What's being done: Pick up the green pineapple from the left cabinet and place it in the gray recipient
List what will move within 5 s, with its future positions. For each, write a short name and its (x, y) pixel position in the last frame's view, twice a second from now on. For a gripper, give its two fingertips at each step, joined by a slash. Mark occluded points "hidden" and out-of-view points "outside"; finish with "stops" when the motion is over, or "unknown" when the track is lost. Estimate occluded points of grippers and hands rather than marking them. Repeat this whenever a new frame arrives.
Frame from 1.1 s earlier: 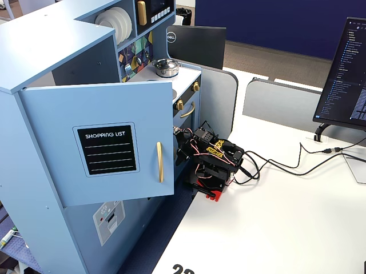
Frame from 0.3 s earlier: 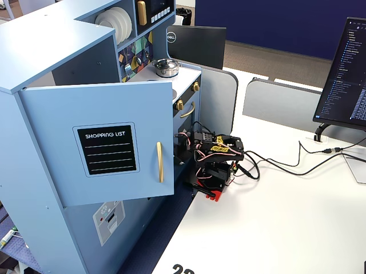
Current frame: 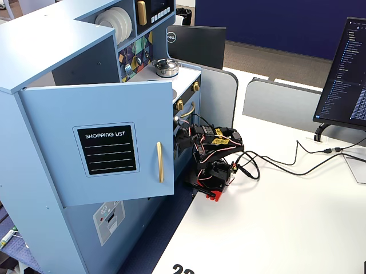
green toy pineapple: hidden hidden hidden hidden hidden hidden hidden hidden (161, 71) (144, 75) hidden
black robot gripper: (160, 159)/(158, 155) (146, 154)/(145, 146) (136, 156)/(136, 143) (128, 156)/(127, 142) (122, 156)/(121, 143) (119, 155)/(118, 145) (129, 139)/(128, 131) (145, 114)/(146, 107) (154, 76)/(161, 70) (135, 85)/(141, 79) (132, 100)/(139, 90)

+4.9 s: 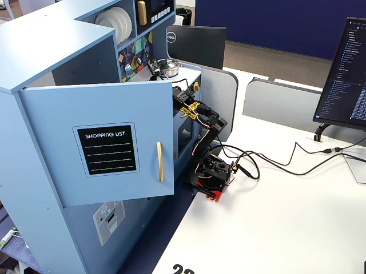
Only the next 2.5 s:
black robot gripper: (132, 101)/(138, 91) (135, 97)/(141, 86) (159, 139)/(161, 133) (171, 158)/(170, 155) (173, 163)/(172, 160) (175, 167)/(173, 165)

